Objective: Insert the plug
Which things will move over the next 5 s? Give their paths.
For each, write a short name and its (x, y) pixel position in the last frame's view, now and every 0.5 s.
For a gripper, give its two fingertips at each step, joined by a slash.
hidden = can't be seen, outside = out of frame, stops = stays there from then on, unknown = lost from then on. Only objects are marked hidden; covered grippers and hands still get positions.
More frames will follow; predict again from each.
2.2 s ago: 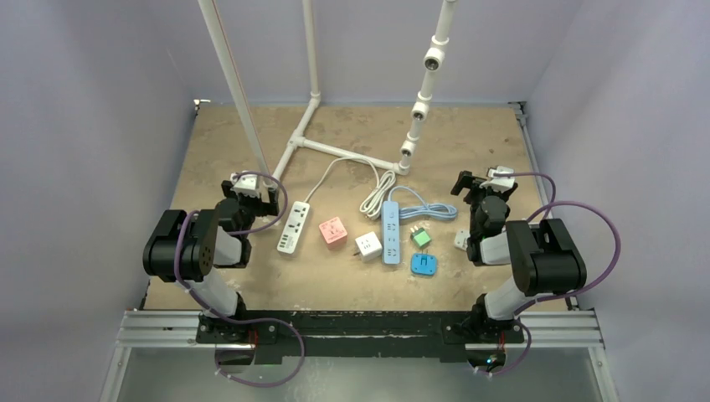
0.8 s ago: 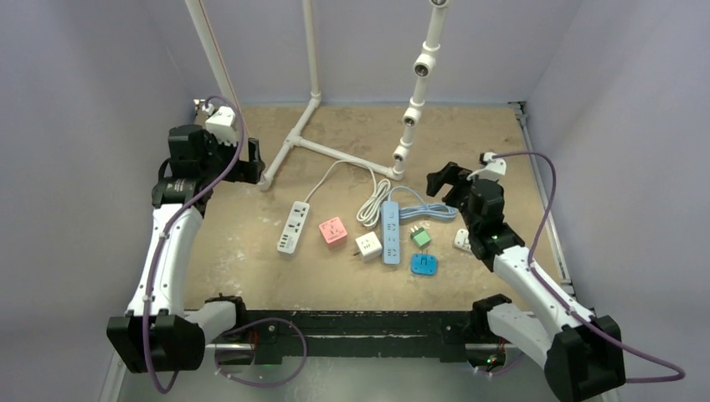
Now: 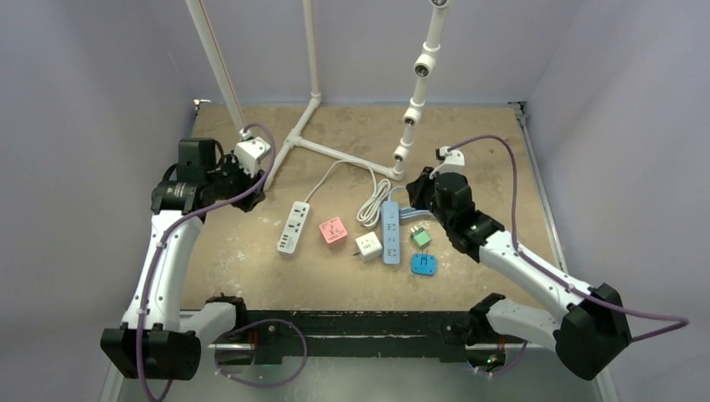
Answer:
white power strip: (293, 228) (293, 228) (293, 228) (287, 230) (283, 239) (287, 241) (288, 246) stops
white cube plug adapter: (368, 245) (368, 245) (368, 245) (368, 245) (368, 245) (371, 247) (352, 243) (325, 242) (304, 243) (301, 238) (313, 216)
robot's left gripper: (252, 185)/(264, 195) (274, 213)/(289, 231) (283, 216)/(301, 240) (285, 221)/(291, 235) (278, 235)/(281, 250) (287, 240)/(287, 258) (296, 206)/(298, 243) (305, 215)/(297, 246) (306, 224)/(296, 254) (304, 229)/(297, 248) (305, 208)/(311, 231)
robot's right gripper: (408, 185)/(409, 185) (372, 202)/(386, 200) (366, 234)/(390, 230) (368, 245)/(392, 239) (359, 253)/(384, 243) (360, 251)/(379, 243) (362, 253)/(380, 245) (318, 236)/(331, 224) (309, 247)/(319, 235) (303, 243)/(312, 231) (322, 203)/(342, 182)

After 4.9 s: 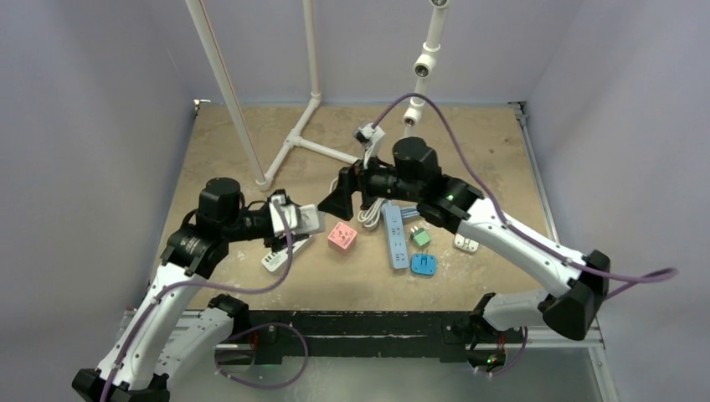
white cube plug adapter: (309, 220) (333, 193) (343, 173) (344, 175) (346, 175) (335, 177) (328, 186) (328, 198) (308, 207) (301, 208) (301, 205)
robot's left gripper: (304, 210)/(309, 233) (327, 191)/(336, 200) (336, 175)/(341, 178) (338, 176)/(341, 179) (318, 145)/(333, 160) (281, 147)/(301, 193) (286, 195)/(302, 225) (281, 194)/(298, 225) (291, 186)/(304, 223) (299, 201)/(302, 223) (299, 193)/(307, 216)
robot's right gripper: (318, 206)/(338, 187) (346, 217)/(366, 185) (336, 203)/(363, 167) (334, 181)/(350, 164) (337, 183)/(355, 162) (339, 186)/(353, 172) (336, 199)/(354, 191) (330, 206)/(349, 200) (301, 210)/(318, 206) (295, 215)/(311, 212) (295, 205)/(311, 203)

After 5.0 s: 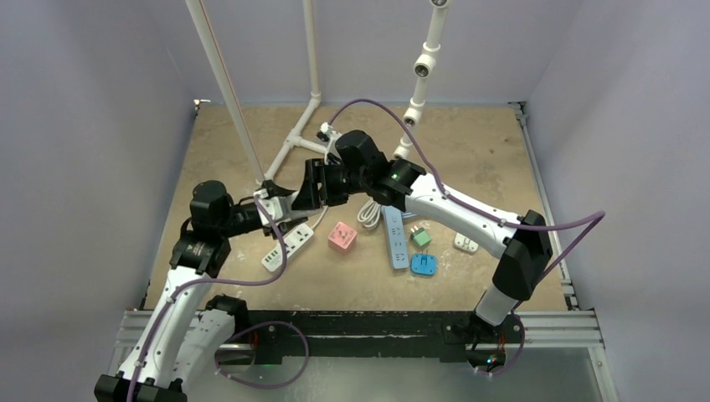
white cube plug adapter: (301, 204) (323, 205) (325, 214) (312, 222) (304, 227) stops
robot's left gripper: (299, 193)/(307, 215) (282, 194)/(300, 224) (255, 206)/(277, 229) (235, 219)/(257, 234) (234, 226)/(256, 241) stops
robot's right gripper: (295, 205)/(311, 202) (314, 204)/(333, 200) (316, 214)/(334, 206) (300, 234)/(315, 222) (299, 234)/(313, 221) (301, 235)/(314, 221) (297, 232)/(311, 218) (296, 236)/(310, 222) stops

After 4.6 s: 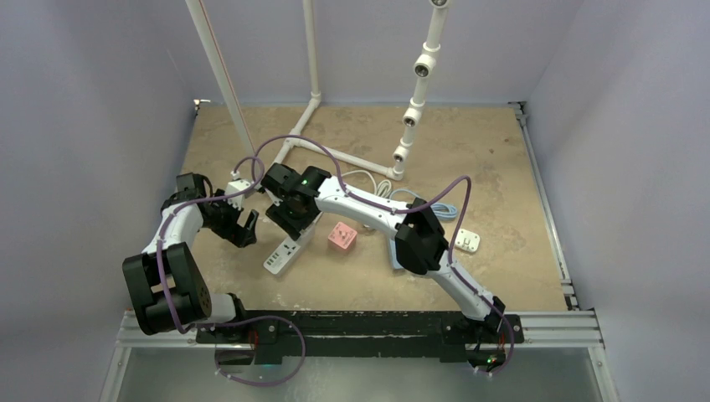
robot's left gripper: (232, 225)/(255, 240) (234, 226)/(256, 242) (234, 224)/(256, 241) (240, 225)/(260, 242) (255, 225)/(269, 247) (248, 234)/(264, 257) (251, 218)/(265, 242) (266, 239)/(272, 267) (275, 239)/(278, 270) (272, 237)/(276, 266) (263, 213)/(271, 241)
robot's right gripper: (295, 238)/(307, 223) (295, 240)/(307, 226) (296, 243)/(308, 229) (296, 243)/(308, 229) (291, 238)/(305, 227) (294, 250)/(317, 236) (300, 254)/(326, 237) (309, 243)/(323, 235) (315, 231)/(327, 226) (310, 229)/(318, 225) (312, 228)/(318, 226)

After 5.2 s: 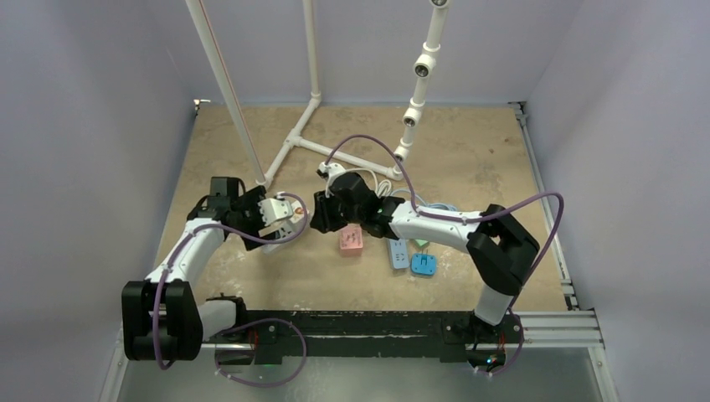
robot's left gripper: (257, 208)/(266, 238) (268, 220)/(278, 249) (268, 227)/(275, 245) (269, 230)/(274, 244) (269, 230)/(274, 244) (269, 230)/(274, 244) (267, 230)/(272, 244) (259, 215)/(270, 239) (252, 224)/(261, 242) stops
robot's right gripper: (311, 223)/(318, 220) (297, 205)/(305, 201) (302, 210)/(308, 206) (304, 209)/(307, 207) (298, 214)/(310, 207) (294, 216)/(318, 204) (290, 220)/(309, 211) (287, 225)/(310, 216) (276, 210)/(299, 199) (284, 221)/(301, 210) (284, 221)/(301, 210)

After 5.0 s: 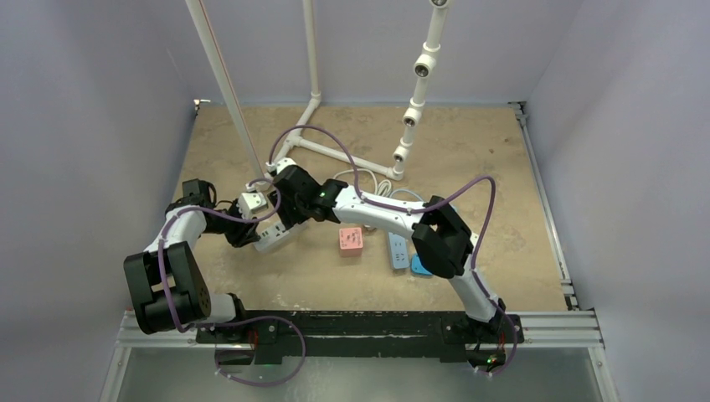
blue power strip: (396, 237) (396, 237) (396, 237) (396, 237) (396, 237) (396, 237) (396, 237) (396, 237) (397, 236) (422, 221) (467, 194)
robot's left gripper: (253, 228)/(258, 238) (253, 228)/(258, 237) (254, 229)/(258, 237) (254, 229)/(258, 237) (254, 230)/(258, 237) (250, 224)/(255, 237) (244, 204)/(252, 221) (245, 196)/(253, 213) (248, 197)/(256, 214) stops
robot's right gripper: (284, 221)/(301, 210) (286, 222)/(302, 212) (286, 222)/(302, 212) (287, 224)/(302, 214) (289, 226)/(304, 216) (293, 233)/(315, 218) (332, 204)/(363, 193) (384, 223)/(412, 221) (385, 224)/(400, 224) (415, 213)/(429, 219) (466, 187)/(476, 198)

